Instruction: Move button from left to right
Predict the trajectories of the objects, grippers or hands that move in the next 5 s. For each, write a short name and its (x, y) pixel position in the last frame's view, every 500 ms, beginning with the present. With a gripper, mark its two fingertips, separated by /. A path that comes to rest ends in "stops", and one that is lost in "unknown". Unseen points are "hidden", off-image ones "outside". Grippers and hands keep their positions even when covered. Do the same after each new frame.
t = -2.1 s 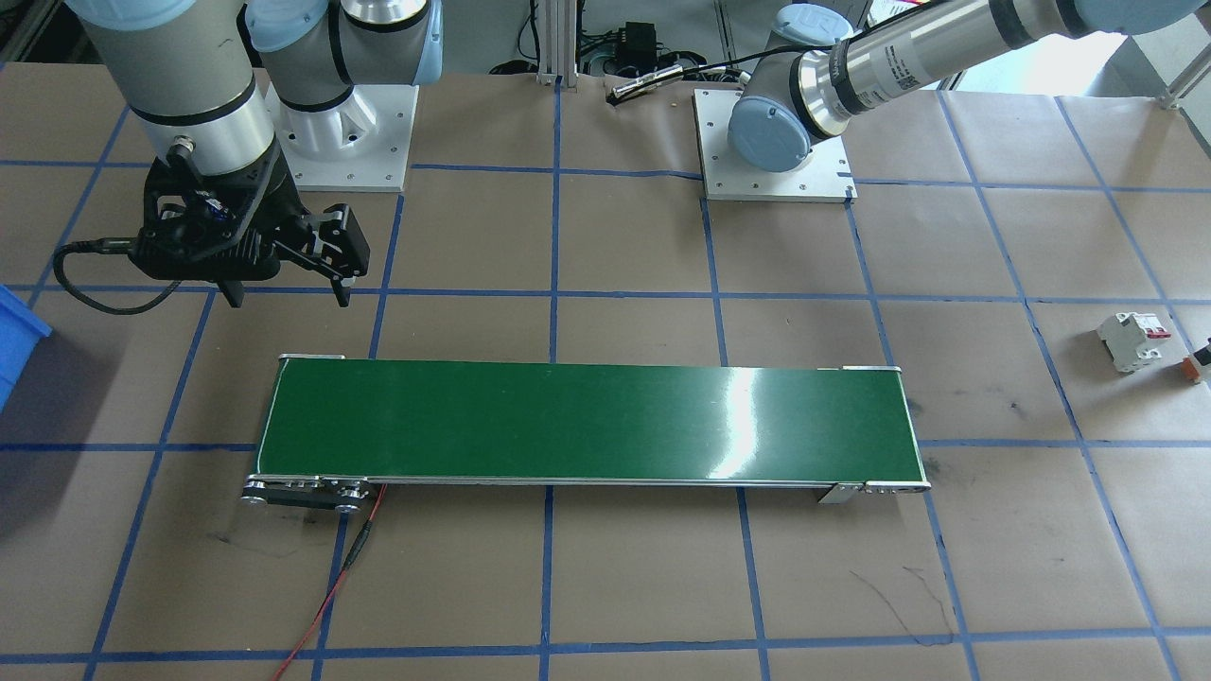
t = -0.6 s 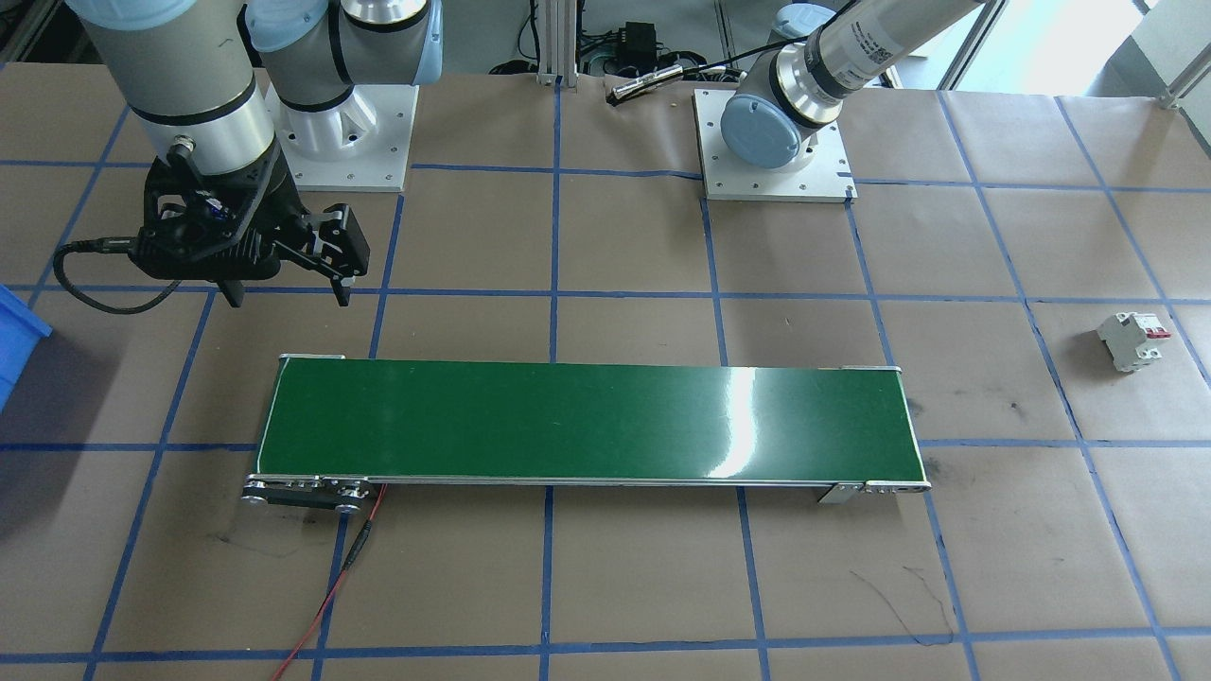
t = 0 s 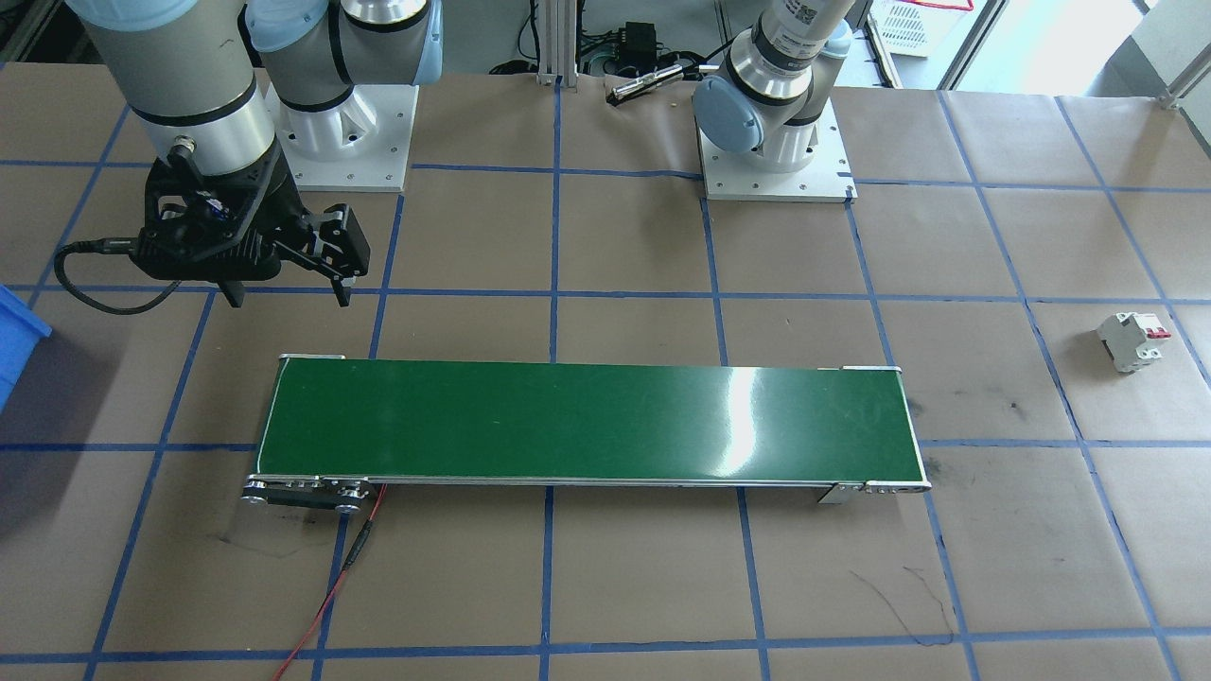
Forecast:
green push button with white and orange base: hidden hidden hidden (888, 362) (877, 388) (875, 401) (871, 408) (865, 411) (834, 412) (793, 411) (749, 410)
left gripper: (235, 306)/(344, 306) (235, 306)/(344, 306) (235, 306)/(344, 306) (235, 306)/(344, 306) (235, 306)/(344, 306) (235, 306)/(344, 306) (235, 306)/(344, 306) (236, 306)/(344, 306) (237, 306)/(345, 306) (238, 306)/(346, 306) (253, 338)/(358, 337)
right gripper: outside outside outside (883, 356)/(892, 379) (873, 379)/(881, 404) (871, 391)/(879, 416) (870, 398)/(877, 423) (867, 399)/(875, 427) (875, 399)/(882, 432) (887, 399)/(893, 438) (884, 340)/(918, 359)

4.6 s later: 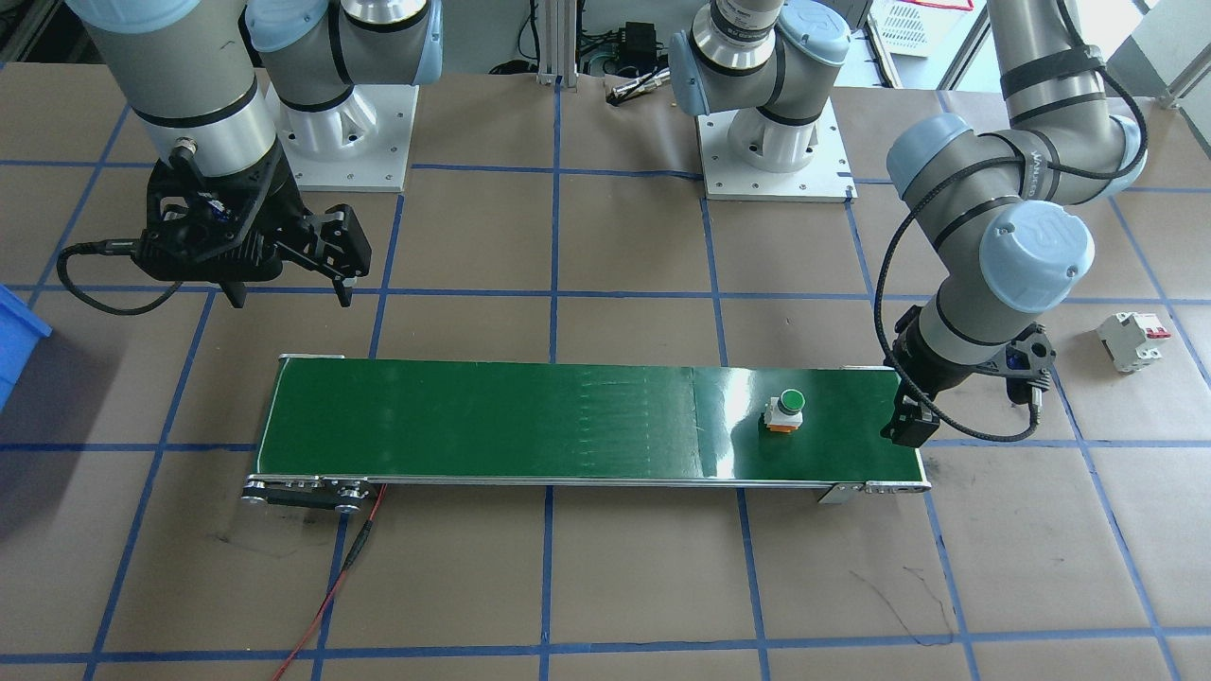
green push button with white and orange base: (783, 411) (739, 410) (696, 409) (651, 408) (604, 408) (557, 407) (512, 406) (468, 405) (427, 405) (386, 405) hidden
left gripper: (238, 306)/(346, 306) (257, 348)/(361, 345) (275, 389)/(376, 384) (285, 418)/(385, 409) (278, 422)/(383, 406) (271, 427)/(381, 403) (304, 425)/(412, 404) (328, 423)/(425, 406) (335, 420)/(412, 408) (341, 417)/(398, 410) outside
right gripper: (889, 399)/(895, 439) (883, 323)/(924, 336) (877, 246)/(953, 233) (868, 193)/(969, 166) (856, 189)/(960, 171) (843, 184)/(951, 175) stops

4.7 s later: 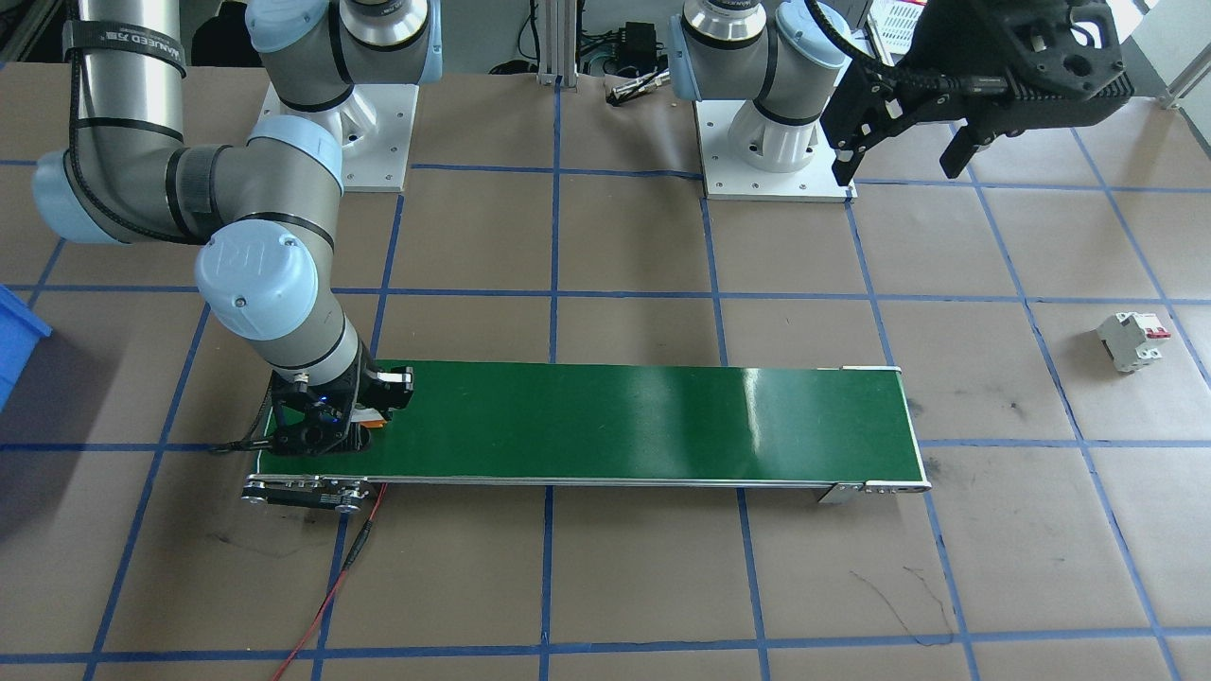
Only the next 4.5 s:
left gripper: (344, 416)/(392, 411) outside outside outside outside outside outside outside (24, 279)/(83, 259) (129, 289)/(242, 269)

